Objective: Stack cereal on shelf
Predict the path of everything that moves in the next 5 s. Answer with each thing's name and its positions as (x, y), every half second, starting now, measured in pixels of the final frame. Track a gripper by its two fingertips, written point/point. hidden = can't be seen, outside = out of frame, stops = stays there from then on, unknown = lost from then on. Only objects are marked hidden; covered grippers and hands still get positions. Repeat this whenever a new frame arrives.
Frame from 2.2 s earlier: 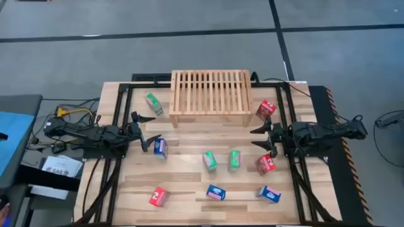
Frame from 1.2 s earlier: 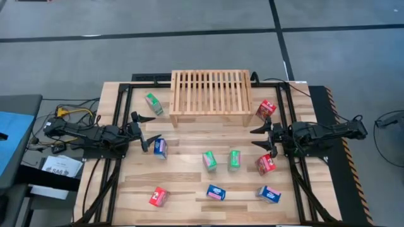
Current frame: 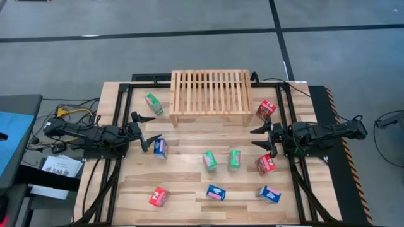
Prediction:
robot's left gripper: (156, 118)/(161, 134) (156, 118)/(161, 134) (156, 118)/(161, 134) (156, 118)/(161, 134) (156, 118)/(161, 134) (157, 121)/(161, 137) (154, 117)/(161, 130) (154, 117)/(160, 128) (149, 107)/(154, 120) (153, 112)/(161, 121) (154, 128)/(166, 135)

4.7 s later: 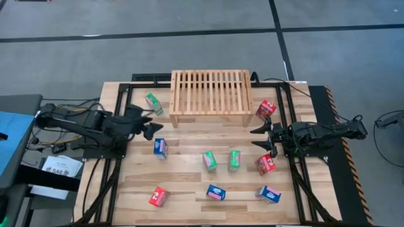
blue cereal box: (161, 149) (161, 149) (161, 149) (161, 149) (161, 149) (161, 149) (160, 149) (163, 134) (167, 92) (175, 69) (182, 65)
robot's left gripper: (154, 119)/(164, 126) (154, 130)/(166, 137) (155, 135)/(168, 142) (156, 139)/(168, 146) (158, 140)/(166, 145) (159, 141)/(165, 145) (161, 140)/(166, 144) (163, 123)/(167, 130) (166, 84)/(169, 92) (175, 62)/(177, 70) (181, 61)/(182, 69)

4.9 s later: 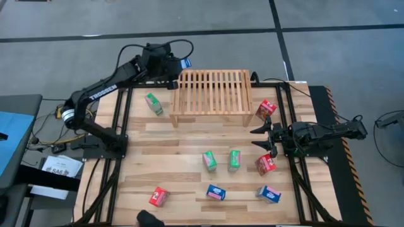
blue cereal box: (182, 64) (181, 69) (181, 74) stops
robot's left gripper: (180, 60)/(182, 68) (180, 67)/(181, 75) (180, 71)/(181, 79) (181, 71)/(181, 81) (182, 68)/(182, 79) (182, 65)/(183, 75) (179, 64)/(181, 74) (188, 88)/(191, 99) (189, 104)/(191, 115) (187, 113)/(189, 123) (184, 124)/(186, 135)

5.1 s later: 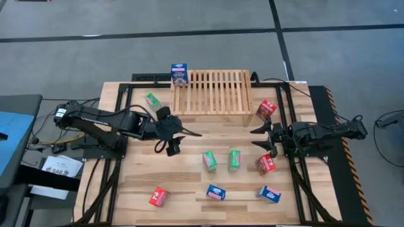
robot's left gripper: (182, 125)/(185, 135) (173, 124)/(176, 134) (167, 113)/(171, 123) (167, 103)/(173, 111) (167, 102)/(173, 110) (172, 102)/(178, 111) (175, 107)/(178, 116) stops
robot's right gripper: (251, 142)/(250, 132) (251, 142)/(250, 132) (251, 142)/(250, 132) (251, 144)/(250, 130) (252, 145)/(250, 129) (253, 140)/(250, 130) (254, 136)/(250, 130) (258, 131)/(252, 126) (271, 107)/(274, 94) (272, 101)/(284, 93) (265, 108)/(277, 100)

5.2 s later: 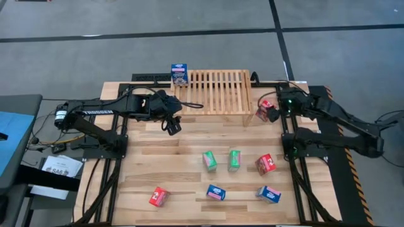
red cereal box: (266, 110) (266, 110) (266, 110) (266, 110) (266, 110) (267, 105) (269, 83) (254, 55) (245, 63) (241, 78) (241, 80)
robot's right gripper: (265, 108)/(277, 101) (265, 109)/(277, 102) (264, 113)/(275, 105) (266, 113)/(274, 107) (267, 113)/(273, 108) (269, 107)/(275, 103) (272, 86)/(280, 81) (260, 61)/(267, 53) (251, 70)/(255, 61) (248, 82)/(249, 73) (247, 85)/(248, 76)

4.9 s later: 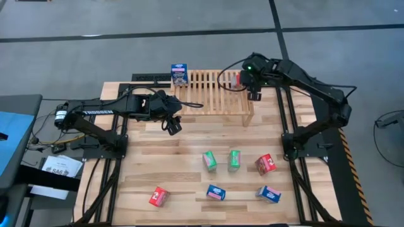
robot's right gripper: (247, 85)/(248, 76) (247, 86)/(249, 77) (247, 83)/(249, 74) (248, 86)/(249, 77) (247, 86)/(249, 76) (246, 85)/(248, 74) (246, 83)/(248, 72) (245, 81)/(247, 70) (245, 79)/(247, 68) (244, 75)/(247, 63) (249, 74)/(254, 64)

